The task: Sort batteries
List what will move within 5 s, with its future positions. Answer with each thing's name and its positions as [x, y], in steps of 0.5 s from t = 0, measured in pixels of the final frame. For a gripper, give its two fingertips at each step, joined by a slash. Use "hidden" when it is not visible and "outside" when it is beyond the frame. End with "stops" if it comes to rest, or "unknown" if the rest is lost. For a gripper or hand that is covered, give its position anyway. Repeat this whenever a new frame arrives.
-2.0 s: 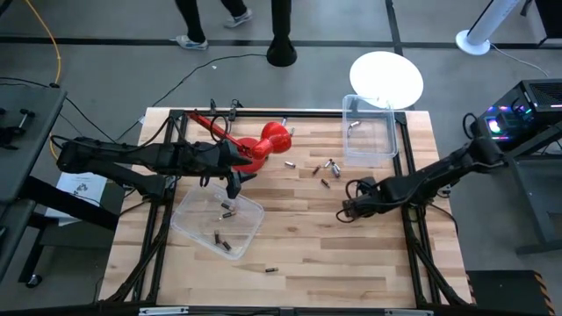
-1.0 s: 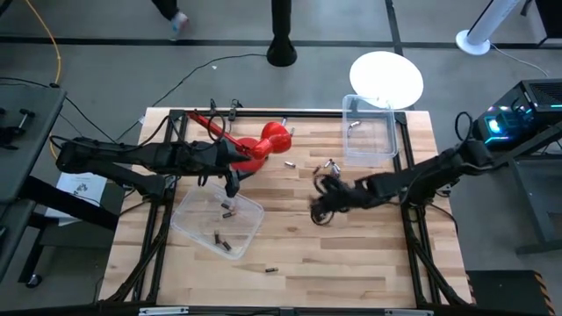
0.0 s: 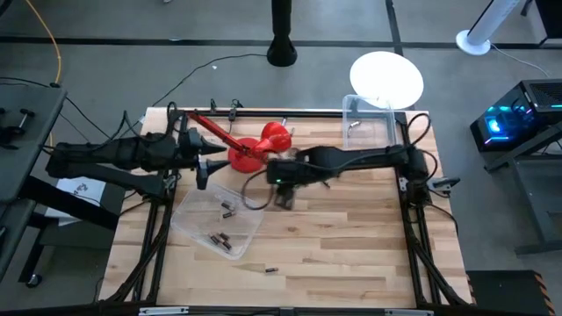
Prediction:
black battery: [325, 183] hidden hidden hidden hidden [234, 244] stops
robot's left gripper: [227, 151]/[231, 163] [239, 157]/[241, 168] [241, 152]/[245, 162] [235, 146]/[238, 157] [231, 145]/[233, 158] [230, 151]/[232, 163] [239, 159]/[241, 171] [239, 156]/[242, 168] [232, 144]/[235, 158] [208, 130]/[208, 144] [213, 137]/[213, 151]
robot's right gripper: [280, 188]/[284, 176] [319, 186]/[326, 179] [323, 191]/[328, 183] [290, 208]/[290, 208] [239, 218]/[239, 216] [275, 237]/[274, 227] [281, 273]/[278, 263] [273, 273]/[271, 263] [281, 264]/[281, 262] [250, 214]/[250, 214] [241, 207]/[246, 199]

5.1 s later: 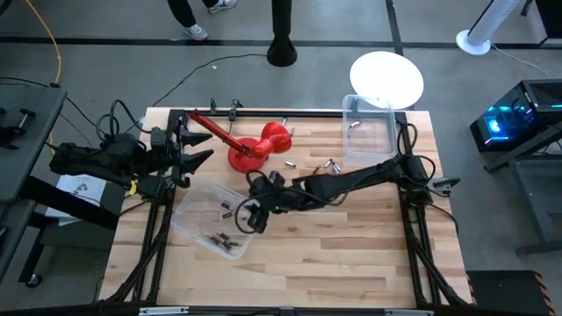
red desk lamp: [250, 144] [250, 144] [250, 144] [250, 144] [249, 144] [240, 143] [230, 141] [220, 140] stops
black battery: [234, 244] [234, 241] [236, 234] stops
robot's left gripper: [213, 136]/[214, 150] [249, 133]/[253, 147] [304, 161]/[305, 175] [315, 143]/[317, 155] [297, 132]/[299, 143] [278, 135]/[278, 146] [265, 128]/[266, 139] [271, 130]/[274, 140] [275, 144]/[281, 152] [268, 143]/[276, 150] [259, 151]/[269, 157]
robot's right gripper: [245, 205]/[250, 195] [307, 151]/[313, 142] [337, 143]/[342, 136] [336, 146]/[341, 140] [334, 143]/[339, 138] [332, 142]/[337, 137] [330, 143]/[335, 138] [328, 141]/[334, 136] stops

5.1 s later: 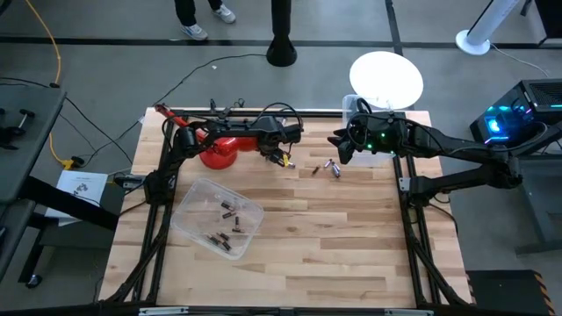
black battery: [223, 237] [223, 237] [223, 237] [223, 237] [223, 237] [223, 237] [223, 237] [223, 237] [227, 230] [231, 223] [232, 222]
black battery: [237, 221] [237, 221] [237, 221] [237, 221] [237, 221] [236, 222] [226, 227] [224, 231] [227, 224] [230, 216] [230, 216]
black battery: [267, 154] [268, 154] hidden hidden hidden hidden [250, 226] hidden hidden [231, 211] [231, 211]
robot's left gripper: [261, 151]/[270, 157] [269, 153]/[277, 159] [276, 161]/[277, 162] [293, 141]/[293, 141] [249, 171]/[249, 171] [222, 216]/[222, 217] [222, 209]/[221, 220] [221, 208]/[221, 221] [227, 184]/[228, 197] [237, 157]/[240, 171] [239, 147]/[242, 160]
robot's right gripper: [328, 138]/[334, 133] [328, 138]/[334, 133] [328, 138]/[334, 133] [329, 136]/[335, 131] [301, 154]/[305, 148] [297, 162]/[299, 155] [287, 168]/[290, 160] [290, 169]/[292, 162] [297, 142]/[297, 142] [365, 117]/[365, 117] [367, 141]/[372, 137]

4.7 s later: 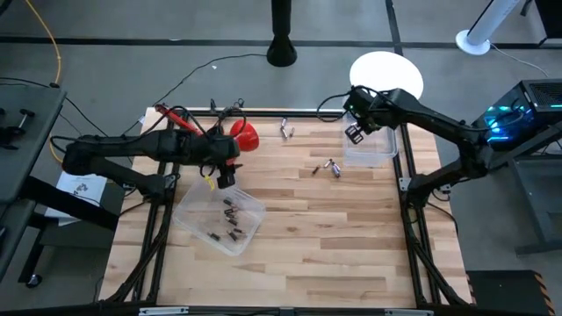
black battery: [316, 170] [316, 170] [316, 170] hidden hidden hidden hidden [250, 223] [254, 216] stops
robot's left gripper: [239, 150]/[242, 164] [240, 139]/[244, 153] [239, 129]/[244, 142] [240, 130]/[246, 142] [243, 126]/[248, 138] [221, 88]/[231, 100] [219, 82]/[229, 94] [220, 84]/[230, 96] [222, 87]/[231, 99] [227, 89]/[237, 101] [228, 88]/[238, 100]
robot's right gripper: [367, 123]/[369, 122] [362, 142]/[370, 136] [322, 160]/[323, 151] [318, 175]/[314, 167] [318, 176]/[317, 175] [261, 167]/[261, 167] [243, 209]/[243, 209] [236, 205]/[232, 196] [296, 162]/[295, 155] [329, 183]/[332, 176] [338, 182]/[345, 180]

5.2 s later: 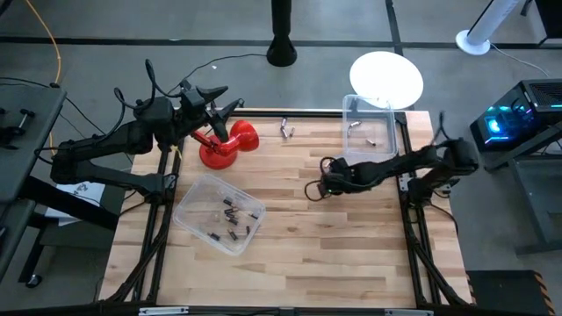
robot's right gripper: [331, 182]/[338, 179] [330, 177]/[337, 174] [335, 177]/[342, 174] [337, 173]/[343, 170] [331, 181]/[335, 178] [315, 169]/[318, 167] [313, 176]/[318, 167] [327, 173]/[327, 165] [329, 171]/[327, 163] [333, 178]/[332, 173] [317, 137]/[317, 136]

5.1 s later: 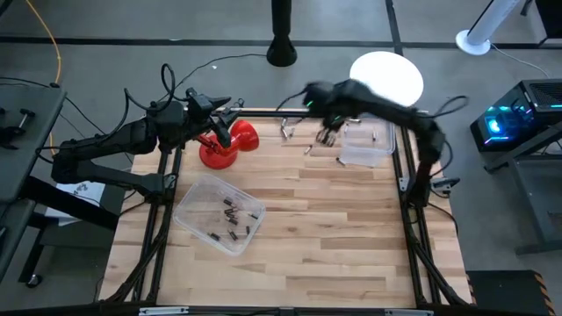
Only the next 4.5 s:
bluish clear plastic container: [367, 129] [367, 129] [362, 134] [349, 146] [343, 150] [343, 150] [343, 150] [343, 150] [343, 150] [337, 150]
silver battery: [374, 136] [374, 136] [370, 141] [360, 153] [357, 158] [357, 158] [356, 159] [356, 159] [356, 160] hidden
silver battery: hidden hidden [362, 135] hidden hidden [350, 146] [349, 146] [349, 146] [349, 146] hidden
robot's right gripper: [329, 125]/[330, 124] [362, 126]/[365, 123] [361, 129]/[365, 126] [343, 151]/[343, 151] [351, 142]/[351, 142] [346, 121]/[346, 121] [332, 135]/[336, 132] [355, 142]/[361, 141] [369, 149]/[377, 149] [358, 151]/[363, 151]

